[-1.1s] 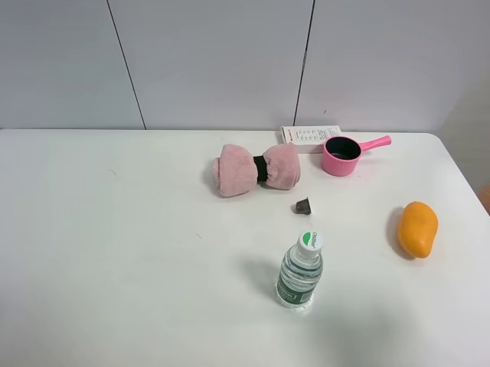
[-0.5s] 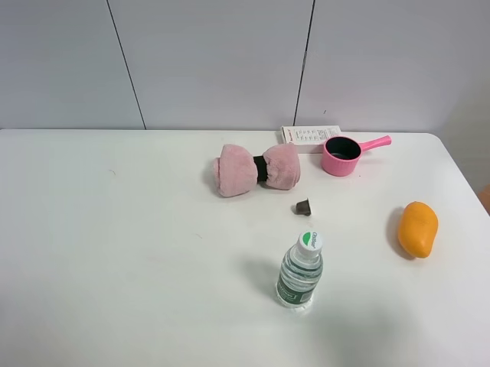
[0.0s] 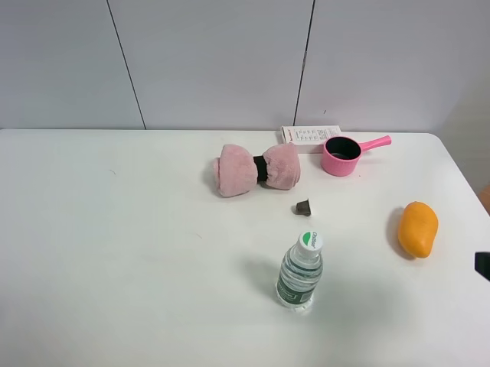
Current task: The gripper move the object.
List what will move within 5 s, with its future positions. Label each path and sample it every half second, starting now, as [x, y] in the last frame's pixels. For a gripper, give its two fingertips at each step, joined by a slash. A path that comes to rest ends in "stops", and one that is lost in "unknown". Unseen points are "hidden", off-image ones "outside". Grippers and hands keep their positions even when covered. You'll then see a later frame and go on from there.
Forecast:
orange mango: [417, 229] [417, 229] [417, 229] [417, 229] [420, 225] [424, 220] [429, 214] [417, 184] [365, 118] [248, 153] [238, 189]
black robot gripper: [477, 271]/[476, 256] [444, 197]/[442, 184] [435, 198]/[433, 187] [421, 218]/[421, 203] [412, 225]/[413, 206] [412, 217]/[415, 200] [416, 212]/[420, 193] [405, 186]/[408, 165] [357, 130]/[357, 105] [243, 162]/[240, 142] [231, 195]/[239, 182]

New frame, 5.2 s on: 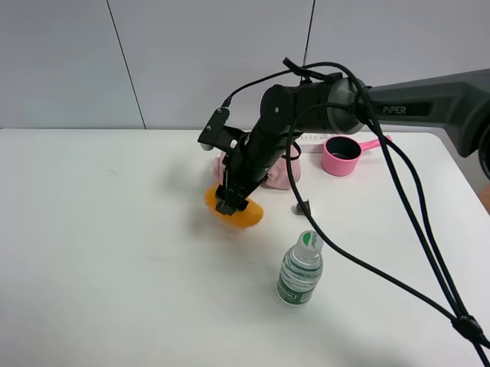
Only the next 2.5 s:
black robot gripper: [224, 210]/[238, 200] [229, 159]/[226, 147] [234, 108]/[214, 94] outside outside outside

